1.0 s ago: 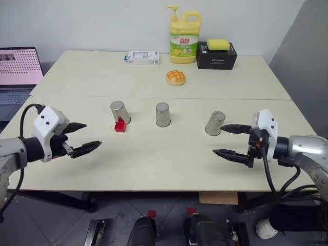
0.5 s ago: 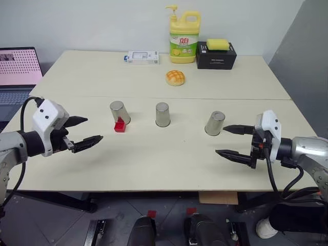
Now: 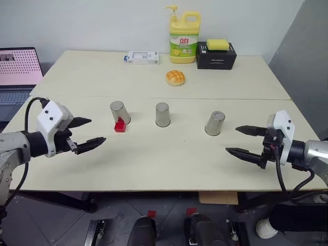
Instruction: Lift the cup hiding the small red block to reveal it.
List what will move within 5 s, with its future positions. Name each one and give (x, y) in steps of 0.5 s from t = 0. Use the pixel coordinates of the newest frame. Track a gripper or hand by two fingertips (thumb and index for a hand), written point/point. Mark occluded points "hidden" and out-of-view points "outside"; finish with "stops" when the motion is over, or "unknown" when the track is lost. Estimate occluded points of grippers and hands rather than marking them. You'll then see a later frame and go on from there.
small red block: (120, 127) (120, 127) (120, 127) (120, 127) hidden hidden hidden hidden hidden (163, 119) (163, 119)
steel cup: (120, 113) (120, 113) (119, 108) (123, 99) (136, 100) (151, 109) (163, 116) (162, 113) (160, 110) (163, 105) (172, 111)
steel cup: (162, 115) (162, 115) (162, 115) (161, 115) (151, 115) (131, 112) (114, 109) stops
left gripper: (92, 120)/(106, 138) (95, 121)/(109, 139) (92, 122)/(107, 140) (88, 123)/(104, 140) (90, 122)/(105, 139) (98, 121)/(111, 139) (105, 119)/(117, 138) (107, 120)/(119, 139) (110, 120)/(122, 139) (112, 118)/(124, 137) (114, 118)/(126, 137)
right gripper: (235, 129)/(225, 149) (234, 126)/(224, 146) (233, 125)/(223, 145) (233, 125)/(223, 146) (222, 121)/(212, 141) (197, 109)/(185, 126) (173, 95)/(159, 110) (166, 98)/(156, 112) (160, 100)/(153, 113) (164, 89)/(155, 102) (173, 82)/(161, 96)
hand on the left: outside outside (152, 93)/(144, 87) (125, 104)/(115, 93) (133, 101)/(124, 86) outside outside outside outside outside outside

